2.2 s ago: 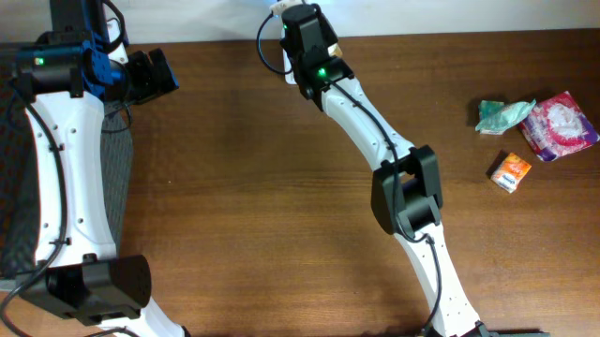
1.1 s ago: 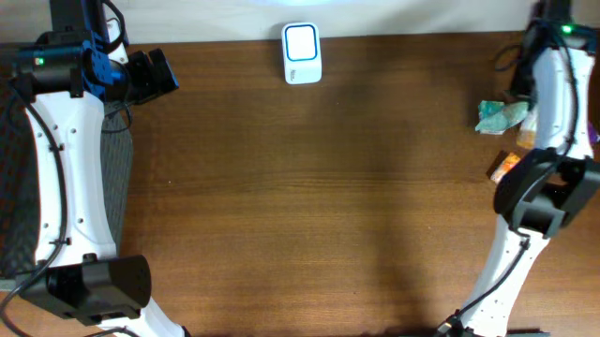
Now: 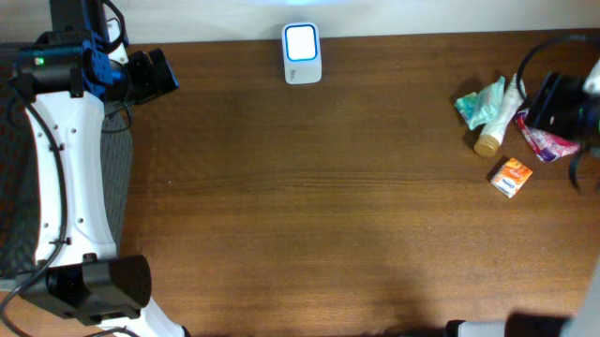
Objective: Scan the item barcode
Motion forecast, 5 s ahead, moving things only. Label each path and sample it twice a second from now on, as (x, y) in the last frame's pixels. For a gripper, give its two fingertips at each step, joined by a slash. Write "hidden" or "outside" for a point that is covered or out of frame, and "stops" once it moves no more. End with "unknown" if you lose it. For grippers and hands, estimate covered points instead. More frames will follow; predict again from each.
robot's right gripper: (537, 108)/(587, 124) (509, 217)/(581, 229) (485, 227)/(552, 238) (445, 244)/(499, 242) (442, 247)/(496, 242) (441, 248)/(496, 241) (434, 242)/(487, 234) (422, 208)/(472, 200) (423, 199)/(474, 191) (418, 207)/(465, 201) (420, 206)/(468, 201)

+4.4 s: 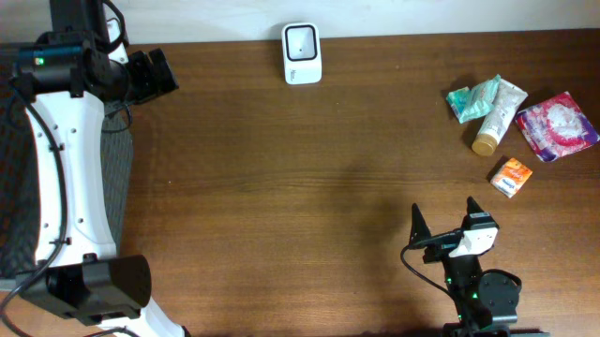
robot's left gripper: (122, 102)/(170, 79) (122, 102)/(170, 79) (122, 102)/(170, 79) (122, 102)/(170, 79) (122, 97)/(169, 74) (124, 102)/(185, 88) (167, 148)/(225, 162) (180, 203)/(231, 219) (164, 204)/(218, 214) (153, 214)/(204, 213) (154, 214)/(205, 215)

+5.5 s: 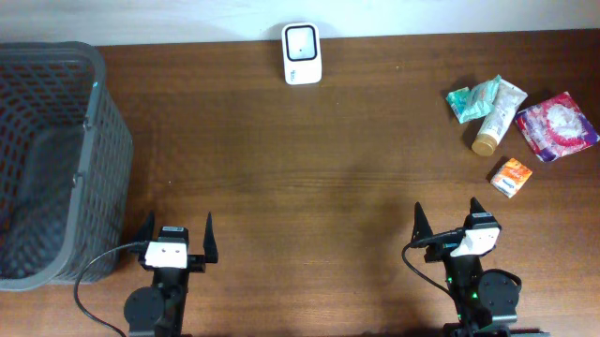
robot's left gripper: (152, 213)/(204, 215) (151, 214)/(203, 215) (138, 220)/(189, 211) stops

